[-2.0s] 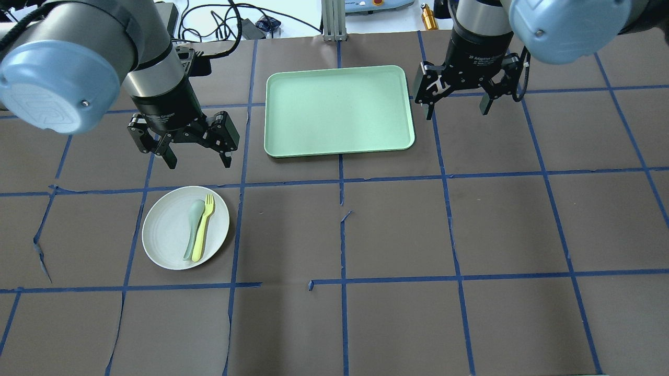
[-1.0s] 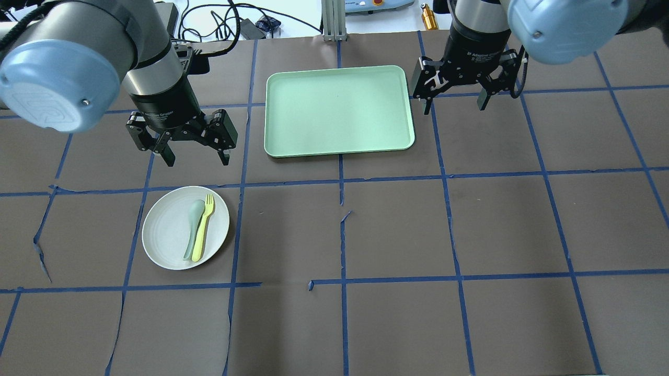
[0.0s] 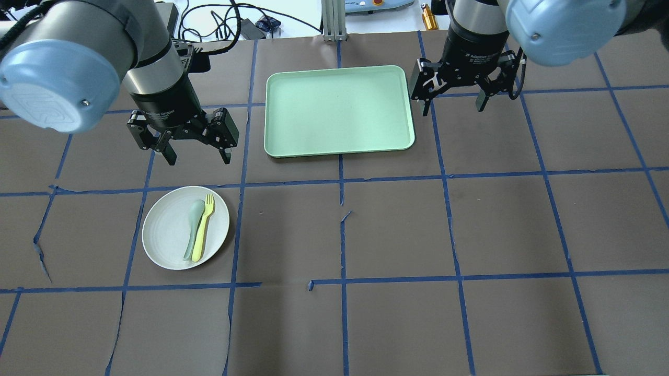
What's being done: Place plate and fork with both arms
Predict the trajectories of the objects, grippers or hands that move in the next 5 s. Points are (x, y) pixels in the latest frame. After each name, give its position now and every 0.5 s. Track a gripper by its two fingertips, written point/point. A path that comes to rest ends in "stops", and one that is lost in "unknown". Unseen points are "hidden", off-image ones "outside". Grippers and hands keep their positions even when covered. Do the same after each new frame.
white round plate: (186, 228) (186, 228) (186, 228) (186, 228) (186, 228) (186, 228) (186, 229) (184, 231) (182, 204) (228, 147) (288, 109)
yellow fork: (203, 228) (203, 228) (203, 228) (203, 228) (203, 228) (203, 228) (203, 230) (201, 235) (200, 208) (246, 150) (303, 111)
pale green spoon: (193, 228) (193, 228) (193, 228) (193, 228) (193, 228) (193, 228) (193, 229) (192, 232) (190, 209) (235, 154) (293, 116)
robot's left gripper: (177, 162)/(227, 160) (177, 164)/(227, 162) (177, 164)/(227, 163) (160, 161)/(206, 163) (111, 182)/(145, 186) (124, 215)/(147, 216) (143, 235)/(159, 235) (149, 233)/(151, 233) (141, 211)/(143, 211) (188, 160)/(189, 159) (268, 122)/(269, 121)

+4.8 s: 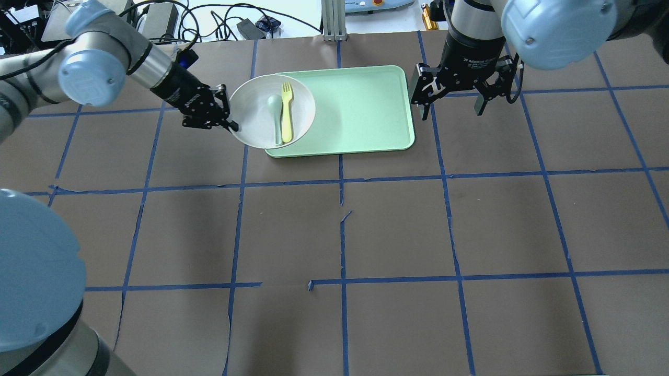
white round plate: (271, 111) (310, 108) (339, 108) stops
yellow fork: (286, 113) (323, 109) (351, 109) (352, 113) (352, 113) (352, 113) (352, 113) (352, 113) (353, 113) (356, 109) (359, 95)
pale green spoon: (276, 118) (313, 114) (341, 115) stops
robot's left gripper: (236, 131)/(237, 130) (287, 120)/(289, 118) (306, 125)/(308, 124) (302, 124)/(317, 115) (236, 109)/(269, 97) (179, 121)/(217, 115) (173, 130)/(212, 125) (169, 132)/(208, 127) (161, 137)/(199, 132) stops
robot's right gripper: (426, 116)/(476, 112) (426, 117)/(476, 113) (426, 120)/(475, 116) (421, 109)/(469, 106) (401, 80)/(437, 79) (370, 90)/(385, 90) (357, 103)/(370, 104) (353, 113)/(366, 114) (351, 118)/(364, 119) (355, 119)/(360, 119) (357, 103)/(361, 103)

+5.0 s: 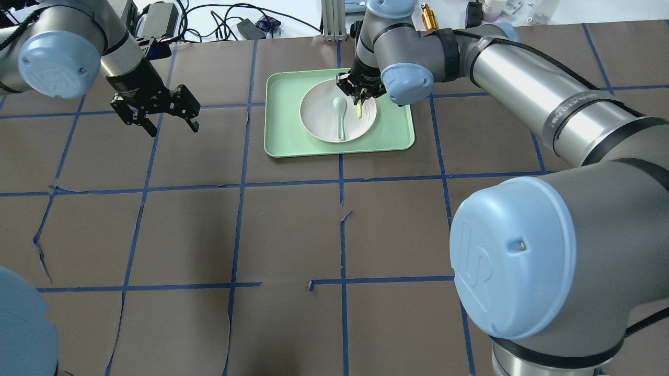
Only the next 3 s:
yellow fork: (360, 93) (385, 90) (380, 101) (380, 110) stops
robot's left gripper: (157, 135)/(196, 130) (157, 134)/(196, 129) (157, 133)/(196, 128) (157, 134)/(196, 129) (156, 129)/(195, 124) (151, 122)/(193, 116) (147, 131)/(196, 129)
robot's right gripper: (360, 101)/(363, 101) (387, 98)/(390, 98) (382, 109)/(385, 109) (386, 110)/(393, 110) (391, 104)/(423, 102) (419, 90)/(462, 86) (426, 93)/(477, 91)

